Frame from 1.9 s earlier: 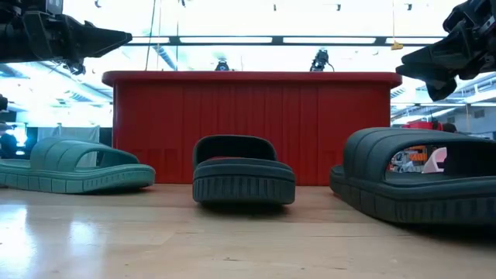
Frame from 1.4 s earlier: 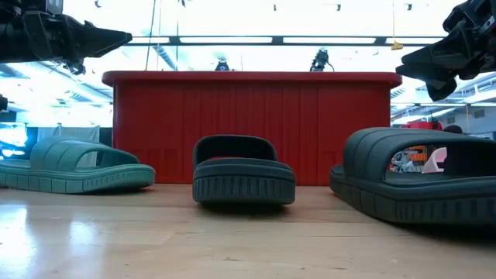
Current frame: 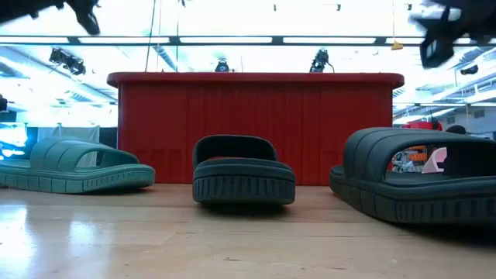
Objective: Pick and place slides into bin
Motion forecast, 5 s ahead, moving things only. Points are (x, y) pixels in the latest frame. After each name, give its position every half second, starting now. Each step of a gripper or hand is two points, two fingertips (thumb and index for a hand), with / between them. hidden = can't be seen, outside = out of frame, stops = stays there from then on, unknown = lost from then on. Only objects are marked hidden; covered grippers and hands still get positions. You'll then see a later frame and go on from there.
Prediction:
black slide sandal: (425, 176) (425, 176) (425, 176) (425, 176) (425, 176) (425, 176) (426, 177) (420, 153) (370, 58) (339, 2) hidden
robot's right gripper: outside/(410, 12) outside outside outside (464, 79)/(414, 113) (417, 103)/(386, 131) (431, 133)/(401, 155) (411, 74)/(409, 78) outside (294, 7)/(294, 8) (271, 103)/(271, 103)

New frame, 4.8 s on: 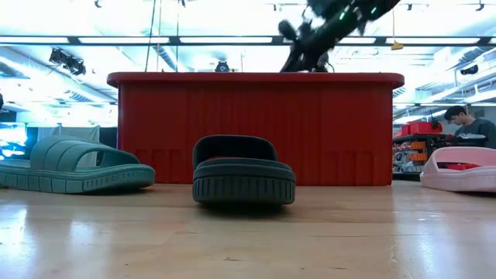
black slide sandal: (243, 170) (243, 170) (243, 170) (243, 170) (243, 170) (243, 170) (243, 170) (243, 170) (243, 169) (243, 168) (247, 154)
robot's right gripper: (277, 74)/(278, 75) (275, 125)/(275, 126) (274, 138)/(274, 138) (275, 143)/(282, 149) (275, 91)/(282, 100) outside outside/(284, 9) (276, 125)/(265, 125) (243, 120)/(236, 116) (234, 134)/(230, 124) (229, 142)/(228, 136)

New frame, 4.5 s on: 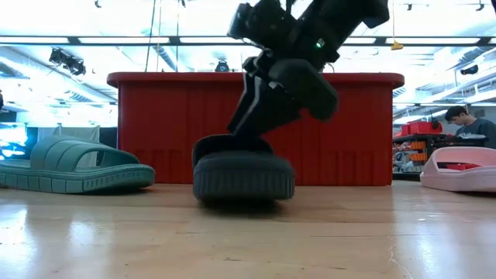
black slide sandal: (243, 168) (247, 154) (250, 139) (255, 111) hidden (320, 2) (327, 3) (327, 3) (326, 3) (324, 3) (312, 33)
robot's left gripper: outside outside outside outside outside outside (230, 8)/outside (245, 30)/(258, 3) (261, 16)/(265, 4) (262, 12)/(264, 7) (258, 30)/(260, 26)
robot's right gripper: (234, 134)/(230, 124) (229, 142)/(228, 136) (227, 146)/(227, 141) (238, 19)/(238, 19) outside outside outside outside outside outside outside

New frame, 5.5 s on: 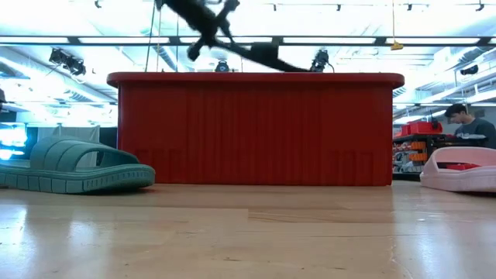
human hand: outside outside outside outside outside (40, 28)/(11, 46) (53, 53)/(15, 72) (39, 70)/(11, 79) outside outside outside
robot's left gripper: (237, 53)/(239, 50) (252, 109)/(254, 107) (250, 131)/(252, 128) (246, 127)/(249, 125) (235, 140)/(238, 138) (245, 150)/(250, 146) (248, 157)/(253, 153) (243, 158)/(251, 150) (258, 132)/(264, 124) (283, 36)/(284, 27) outside
robot's right gripper: outside outside outside outside outside outside outside outside outside outside/(430, 6) (461, 50)/(454, 57)

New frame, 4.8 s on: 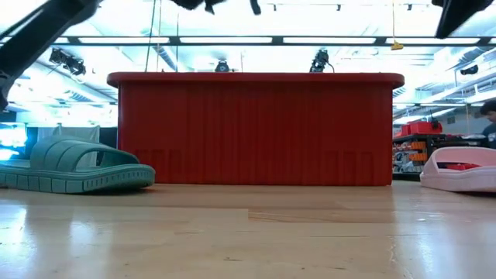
pink slide sandal: (468, 170) (468, 170) (468, 170) (469, 169) (467, 170) (467, 170) (467, 170) (467, 170) (466, 171) (466, 159) (467, 139)
robot's right gripper: (446, 26)/(438, 39) (480, 81)/(474, 82) (487, 137)/(480, 127) (482, 166)/(474, 156) (474, 170)/(473, 169) (456, 129)/(455, 129) outside/(490, 129) outside/(489, 159) outside outside outside

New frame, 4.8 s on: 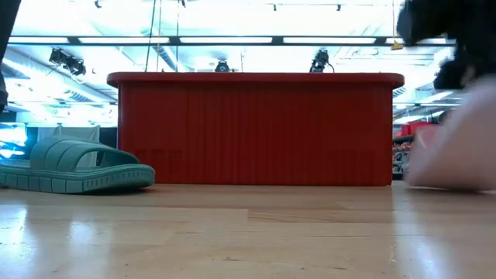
pink slide sandal: (467, 139) hidden (251, 22) hidden hidden hidden hidden hidden hidden hidden hidden
robot's right gripper: outside outside outside (250, 64)/(250, 64) (232, 105)/(232, 105) (230, 88)/(230, 88) (231, 124)/(231, 124) (226, 139)/(227, 139) (227, 127)/(231, 127) (256, 31)/(259, 37) (272, 4)/(274, 11)

